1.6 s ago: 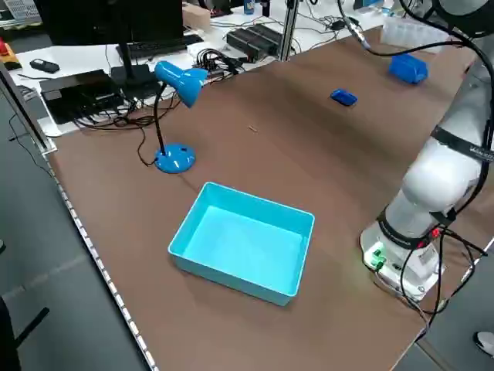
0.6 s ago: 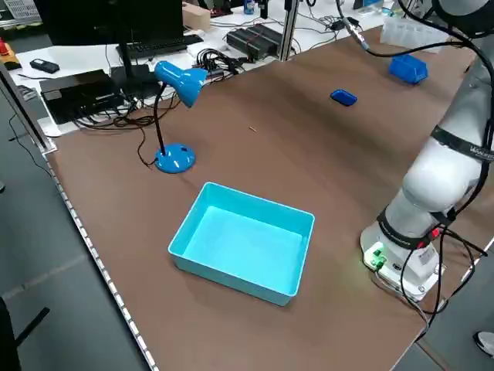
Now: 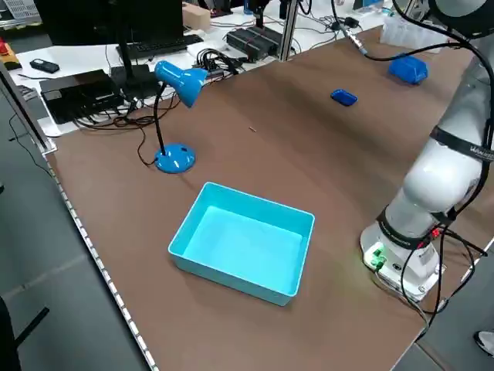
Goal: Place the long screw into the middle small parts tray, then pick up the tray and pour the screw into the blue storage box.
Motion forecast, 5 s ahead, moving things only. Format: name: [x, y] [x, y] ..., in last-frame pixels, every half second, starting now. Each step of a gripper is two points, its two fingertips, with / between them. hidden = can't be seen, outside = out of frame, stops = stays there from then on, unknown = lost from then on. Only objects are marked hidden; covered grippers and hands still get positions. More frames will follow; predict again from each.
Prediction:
left gripper: [259, 27]/[283, 19] [254, 54]/[276, 45] [249, 82]/[269, 72] [246, 106]/[264, 95] [246, 115]/[263, 105] [247, 123]/[262, 113] [248, 129]/[261, 119] [249, 134]/[260, 124] [250, 136]/[258, 128] [250, 135]/[255, 129] [252, 131]/[255, 127]

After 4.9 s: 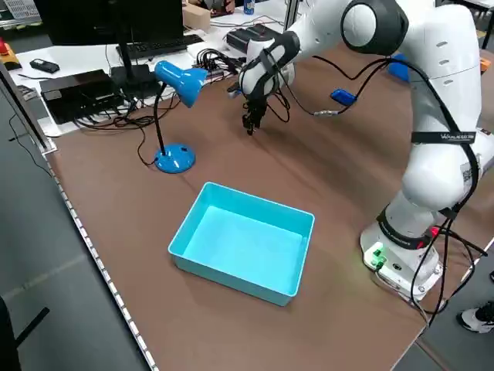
long metal screw: [252, 131] [263, 116] [274, 101] [290, 85] [327, 63] [334, 75] [341, 87] [341, 92] stops
left gripper: [250, 134]/[253, 130] [261, 119]/[264, 115] [273, 104]/[275, 100] [289, 87]/[292, 84] [326, 65]/[329, 62] [333, 77]/[336, 74] [340, 89]/[343, 86] [339, 93]/[345, 90] [337, 94]/[346, 91] [321, 71]/[335, 66] [305, 47]/[323, 40]

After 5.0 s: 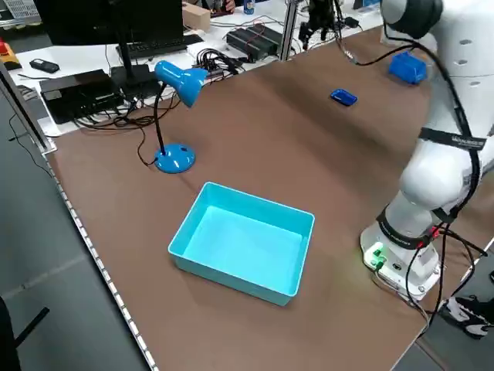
left gripper: [305, 47]/[323, 40] [294, 38]/[315, 31] [282, 29]/[306, 21] [273, 22]/[299, 14] [271, 23]/[297, 16] [269, 25]/[294, 18] [269, 25]/[294, 19] [271, 25]/[295, 17] [272, 24]/[296, 16] [270, 25]/[294, 17] [268, 26]/[292, 18]
right gripper: outside outside outside [353, 76]/[360, 81] [350, 83]/[356, 88] [346, 90]/[352, 95] [345, 93]/[350, 97] stops

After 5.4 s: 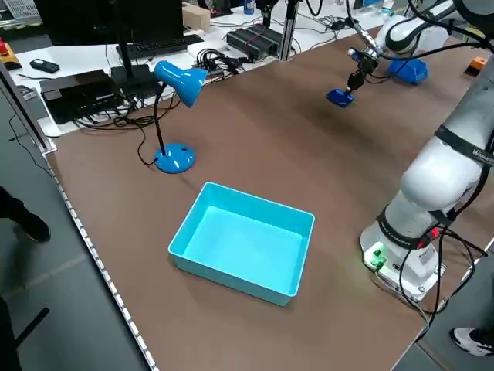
long metal screw: [337, 96] [338, 84] [344, 71] [365, 56] [383, 47] [398, 47] [412, 46] [416, 47] [415, 49] [414, 51] hidden
small blue parts tray: [340, 97] [342, 85] [348, 72] [368, 57] [386, 48] [400, 47] [414, 47] [418, 46] [415, 46] stops
right gripper: [345, 94]/[347, 96] [347, 82]/[349, 85] [352, 70]/[354, 72] [372, 52]/[374, 55] [389, 42]/[391, 44] [402, 41]/[404, 42] [415, 40]/[418, 41] [418, 40]/[421, 40] [415, 39]/[418, 39] stops

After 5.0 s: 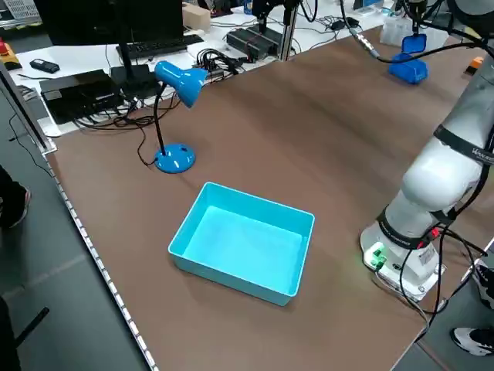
small blue parts tray: [414, 44] [415, 45] [415, 45] [416, 44] [417, 44] [412, 44] [401, 43] [380, 59] [357, 80] [338, 98] [336, 106]
right gripper: [415, 35]/[418, 36] [415, 36]/[419, 37] [416, 36]/[419, 37] [416, 36]/[419, 37] [415, 36]/[419, 36] [412, 36]/[415, 36] [404, 36]/[408, 36] [385, 53]/[388, 54] [363, 75]/[365, 77] [344, 94]/[347, 96] [342, 101]/[345, 104]

